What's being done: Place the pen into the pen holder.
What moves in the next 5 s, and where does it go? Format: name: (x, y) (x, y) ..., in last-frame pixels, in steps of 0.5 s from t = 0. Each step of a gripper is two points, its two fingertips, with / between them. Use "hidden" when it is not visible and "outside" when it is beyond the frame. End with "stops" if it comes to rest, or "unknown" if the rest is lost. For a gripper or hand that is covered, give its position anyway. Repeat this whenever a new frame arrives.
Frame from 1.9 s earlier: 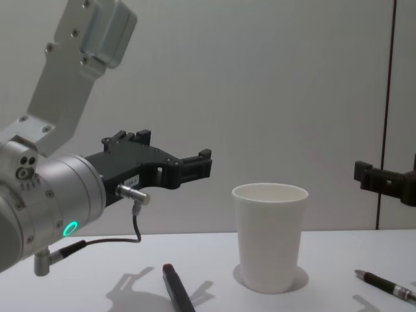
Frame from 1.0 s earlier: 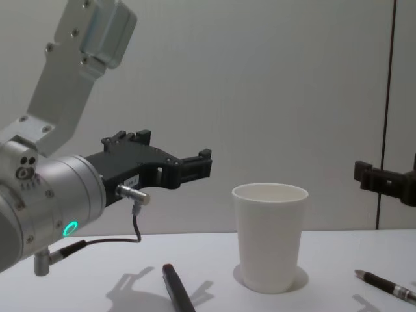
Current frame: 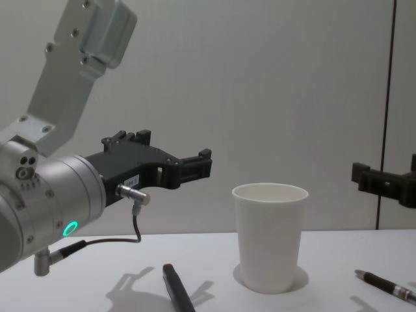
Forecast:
right gripper: (356, 171)/(415, 161) (365, 194)/(415, 185) (389, 213)/(415, 205) (387, 235)/(415, 226) (378, 265)/(415, 255) (377, 289)/(415, 278) (376, 296)/(415, 284) (375, 297)/(415, 285) (376, 297)/(415, 284) stops

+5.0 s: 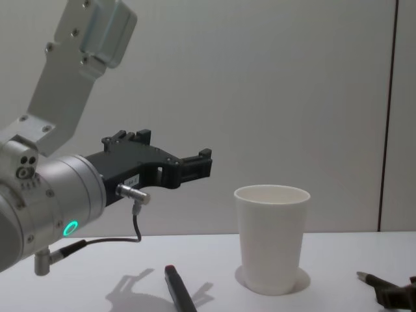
black and silver ballpoint pen: (398, 291) (398, 291) (398, 291) (398, 291) (403, 291) (407, 292) (405, 284) (391, 247) (373, 190) (357, 126) (323, 92)
right gripper: (378, 294)/(414, 283) (380, 294)/(411, 283) (384, 292)/(410, 283) (390, 291)/(410, 283) (396, 290)/(411, 284) (400, 289)/(412, 284) (394, 279)/(407, 274) (376, 239)/(389, 234) (355, 178)/(368, 173) (338, 115)/(352, 108) (307, 80)/(320, 73)

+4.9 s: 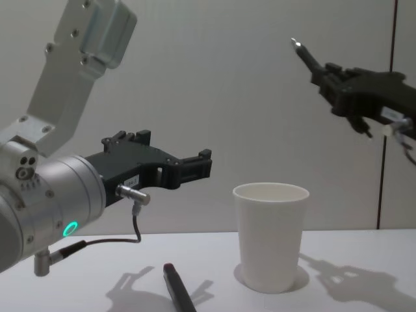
black and silver ballpoint pen: (332, 88) (289, 107) (256, 132) (252, 181) (250, 211) stops
right gripper: (315, 76)/(329, 69) (273, 96)/(286, 89) (242, 123)/(254, 116) (228, 134)/(250, 123) (215, 141)/(250, 127) (231, 135)/(276, 121) (259, 124)/(307, 114) (285, 136)/(335, 127) (323, 153)/(378, 144) (350, 166)/(409, 156) (358, 169)/(415, 160)

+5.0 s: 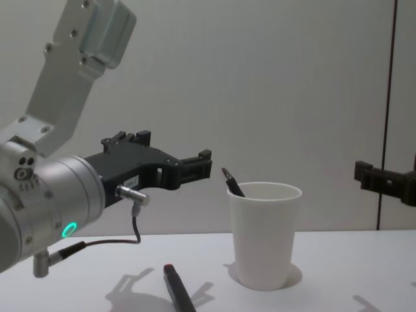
left gripper: (147, 136)/(207, 156) (139, 145)/(201, 164) (140, 175)/(203, 193) (158, 216)/(222, 233) (171, 249)/(236, 266) (170, 271)/(236, 285) (162, 281)/(227, 295) (157, 285)/(223, 301) (158, 286)/(222, 306) (162, 288)/(216, 305) (173, 292)/(201, 302)

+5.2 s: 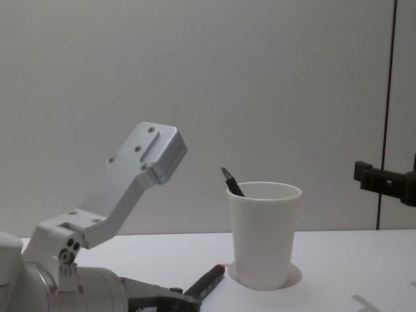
black marker with red ends: (190, 299) (190, 299) (167, 269) (131, 222) (104, 161) (117, 113) (162, 96) (217, 93) (269, 110) (299, 125) (308, 131)
left gripper: (178, 294)/(194, 302) (178, 294)/(194, 302) (159, 263)/(176, 270) (124, 216)/(141, 221) (93, 155)/(112, 161) (104, 108)/(123, 114) (149, 93)/(167, 98) (202, 91)/(220, 96) (253, 108)/(271, 114) (283, 122)/(300, 130) (292, 128)/(308, 136)

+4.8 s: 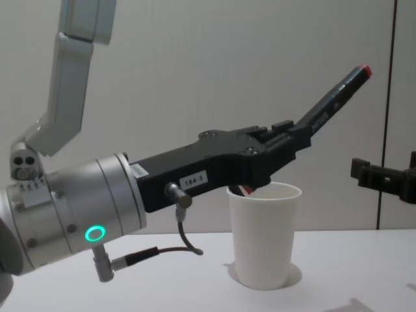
left gripper: (291, 127)/(307, 135) (293, 129)/(310, 137) (295, 130)/(311, 138) (295, 130)/(311, 138) (295, 130)/(311, 138) (295, 130)/(311, 138) (295, 130)/(311, 138) (295, 130)/(311, 138) (295, 130)/(311, 138) (294, 130)/(313, 139) (293, 129)/(315, 139)
right gripper: (355, 167)/(415, 159) (366, 163)/(415, 163) (378, 149)/(415, 163) (385, 107)/(409, 150) (379, 69)/(395, 133) (356, 60)/(375, 129) (332, 66)/(358, 131) (317, 73)/(347, 134) (304, 79)/(337, 137) (307, 87)/(333, 131) (310, 95)/(328, 125)

